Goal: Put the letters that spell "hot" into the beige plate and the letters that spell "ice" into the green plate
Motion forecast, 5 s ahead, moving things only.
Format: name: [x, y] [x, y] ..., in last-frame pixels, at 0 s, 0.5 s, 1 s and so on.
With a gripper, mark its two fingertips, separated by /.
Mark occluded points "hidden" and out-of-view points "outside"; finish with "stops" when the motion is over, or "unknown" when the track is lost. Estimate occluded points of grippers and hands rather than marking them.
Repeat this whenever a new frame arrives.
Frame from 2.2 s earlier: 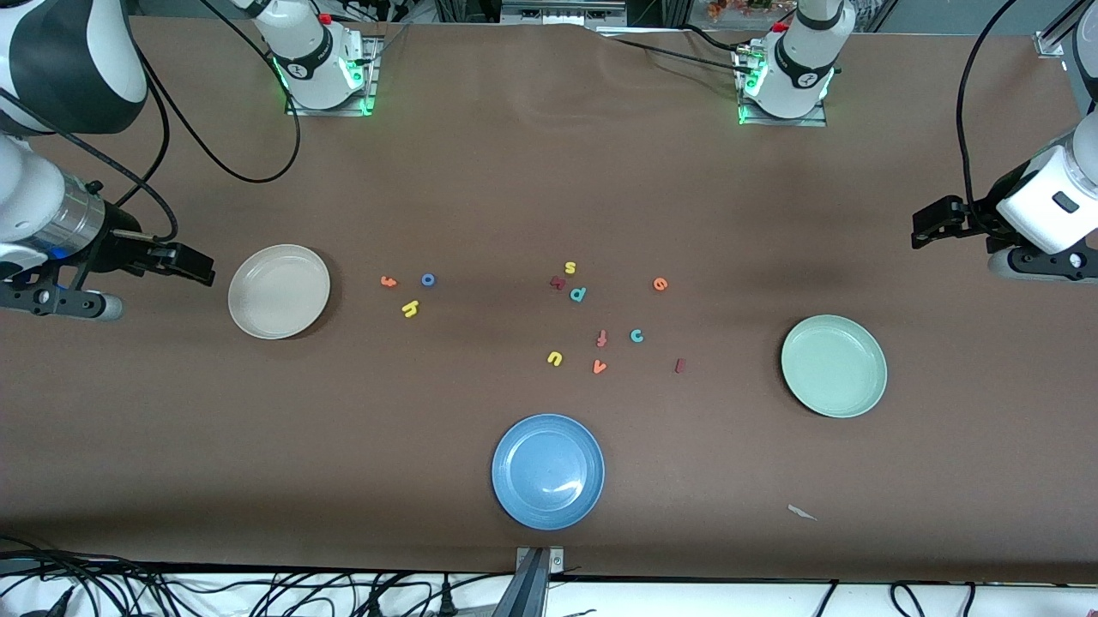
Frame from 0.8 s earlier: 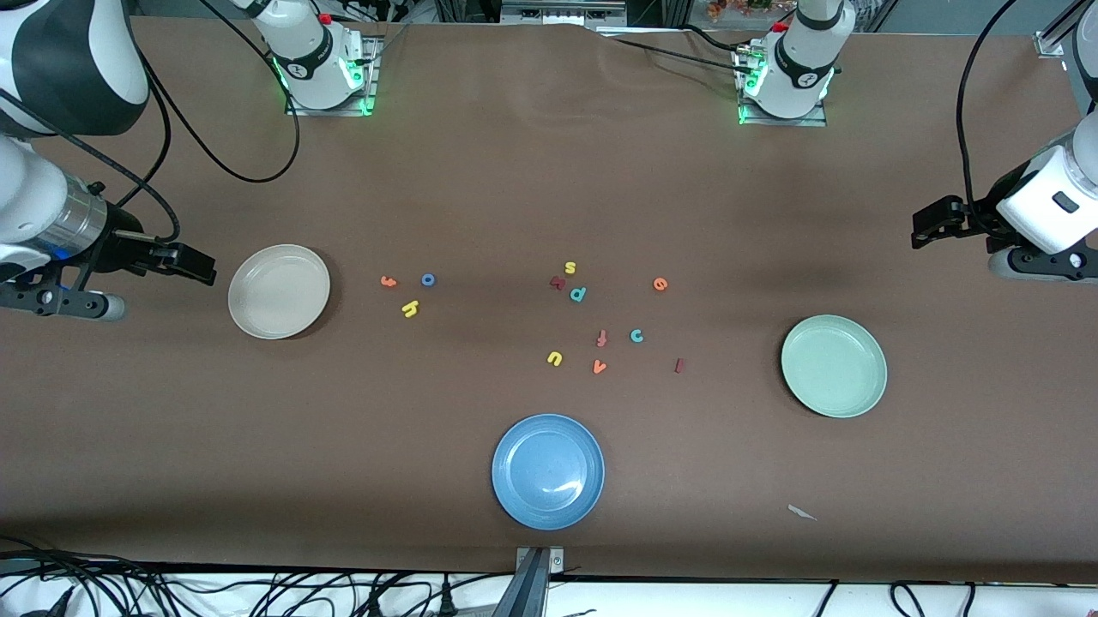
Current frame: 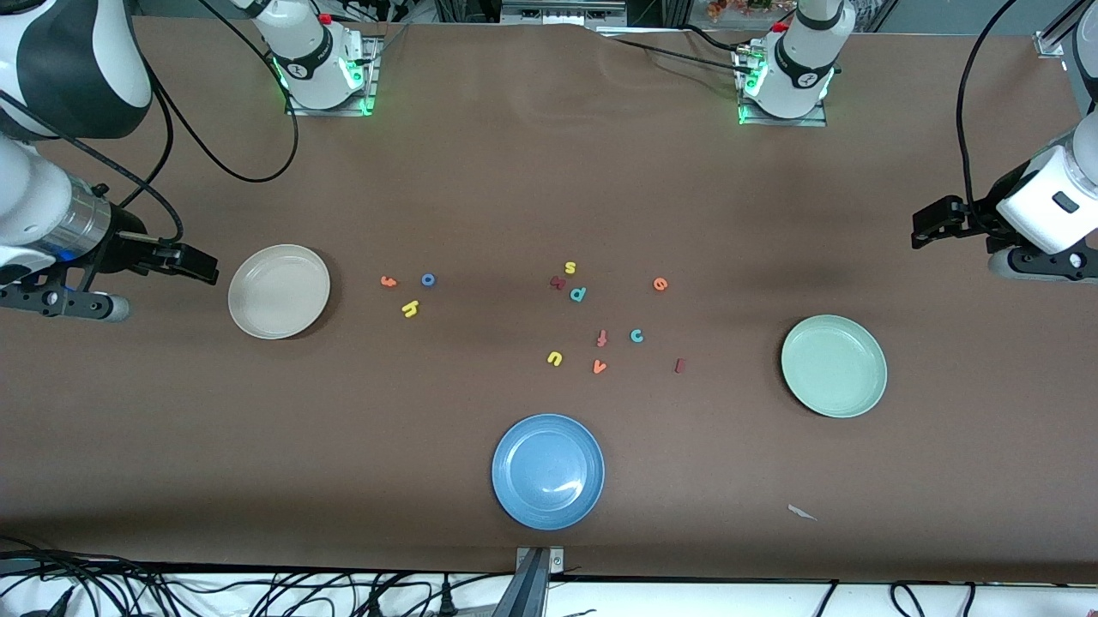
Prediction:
robot's left gripper: [915, 241]/[983, 245] [915, 241]/[983, 245] [915, 241]/[982, 245] [861, 264]/[925, 267] [748, 317]/[803, 314] [675, 326]/[724, 320] [657, 310]/[704, 306] [647, 289]/[691, 288] [638, 280]/[680, 280] [645, 278]/[673, 279] [643, 282]/[667, 282]
robot's right gripper: [152, 270]/[214, 279] [152, 270]/[214, 279] [165, 265]/[226, 275] [264, 262]/[317, 282] [332, 273]/[374, 294] [359, 262]/[400, 272] [366, 269]/[405, 270] [369, 275]/[402, 275] [372, 278]/[400, 277] stops

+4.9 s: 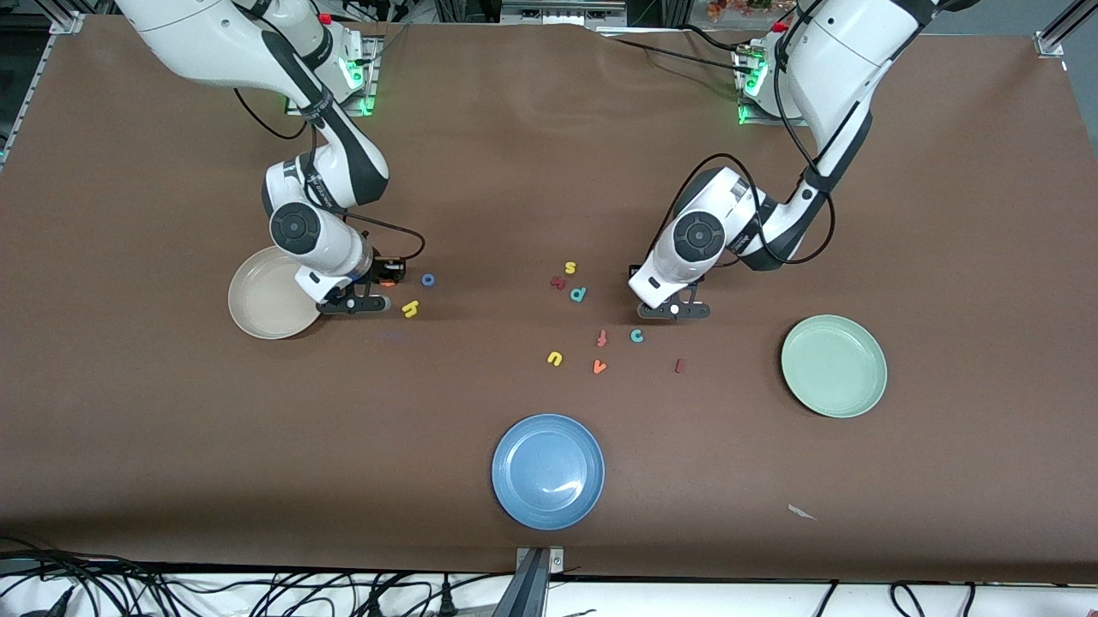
orange letter t: [388, 281] [388, 281] [384, 282] hidden hidden hidden hidden hidden [271, 307] stops
robot's left gripper: [643, 282]/[668, 282] [644, 282]/[663, 282] [646, 282]/[660, 282] [648, 288]/[661, 288] [676, 306]/[690, 306] [731, 328]/[746, 328] [779, 336]/[794, 335] [821, 343]/[841, 341] [790, 353]/[839, 356] [701, 350]/[747, 362] [671, 350]/[711, 365]
robot's right gripper: [379, 279]/[397, 278] [380, 279]/[395, 278] [378, 280]/[393, 280] [333, 285]/[349, 285] [253, 295]/[270, 295] [251, 298]/[276, 297] [264, 299]/[310, 300] [320, 290]/[364, 302] [361, 294]/[402, 307] [386, 295]/[423, 309] [394, 299]/[420, 309]

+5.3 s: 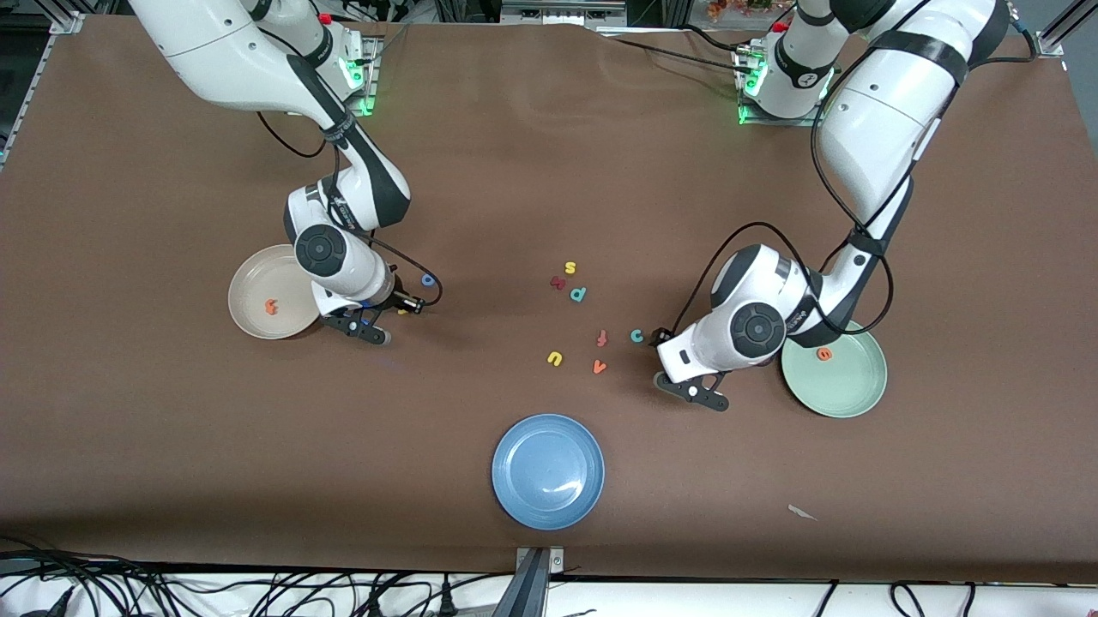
yellow letter h: [410, 308] [410, 308] hidden hidden hidden hidden hidden hidden [297, 276] stops
robot's left gripper: [658, 347]/[696, 362] [659, 357]/[693, 369] [658, 355]/[686, 364] [666, 357]/[686, 364] [673, 360]/[682, 363] [677, 363]/[682, 364] [730, 371]/[735, 372] [799, 364]/[804, 366] [804, 357]/[809, 358] [813, 353]/[823, 356] [771, 352]/[815, 362]
robot's right gripper: [399, 302]/[414, 308] [399, 302]/[412, 307] [343, 296]/[357, 301] [278, 280]/[293, 283] [278, 268]/[302, 273] [283, 269]/[330, 278] [352, 263]/[396, 272] [394, 268]/[436, 275] [408, 273]/[446, 277] [415, 274]/[438, 277] [421, 275]/[434, 276]

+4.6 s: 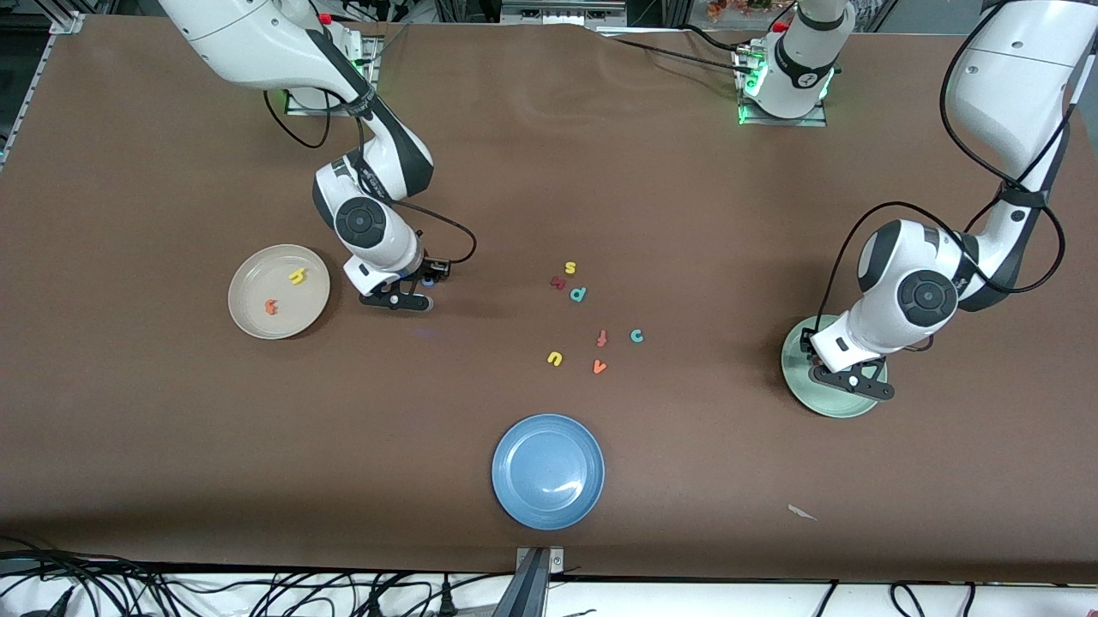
blue letter o: [427, 279] [427, 279] hidden hidden hidden [274, 274] stops
robot's left gripper: [809, 353]/[829, 359] [744, 349]/[791, 357] [663, 326]/[708, 328] [619, 326]/[663, 323] [617, 327]/[655, 324] [621, 328]/[652, 326] [621, 330]/[647, 327] [625, 330]/[643, 329] [629, 331]/[640, 330] [637, 333]/[644, 332] [633, 334]/[648, 332]
robot's right gripper: [417, 275]/[437, 277] [422, 275]/[434, 276] [392, 271]/[405, 273] [271, 269]/[285, 271] [254, 249]/[267, 250] [231, 254]/[271, 259] [149, 258]/[208, 267] [109, 262]/[174, 273] stops

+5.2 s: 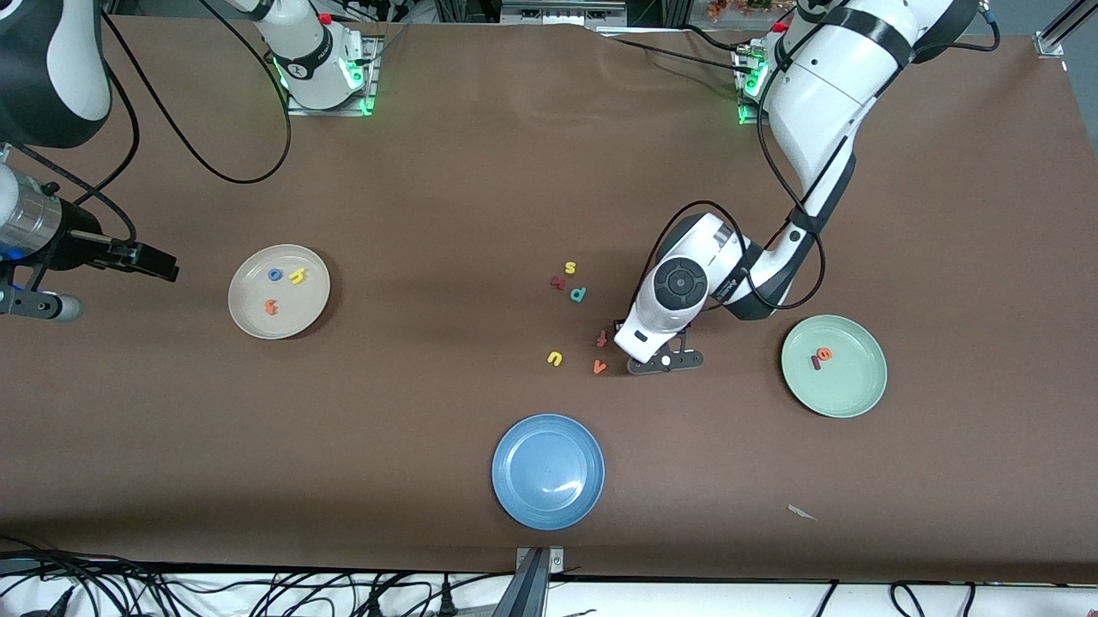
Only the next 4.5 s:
robot's left gripper: [633, 334]/[652, 332] [638, 336]/[659, 334] [637, 336]/[660, 334] [637, 339]/[659, 336] [638, 339]/[653, 337] [638, 339]/[651, 337] [644, 348]/[657, 346] [690, 352]/[704, 352] [755, 356]/[768, 358] [809, 357]/[824, 363]

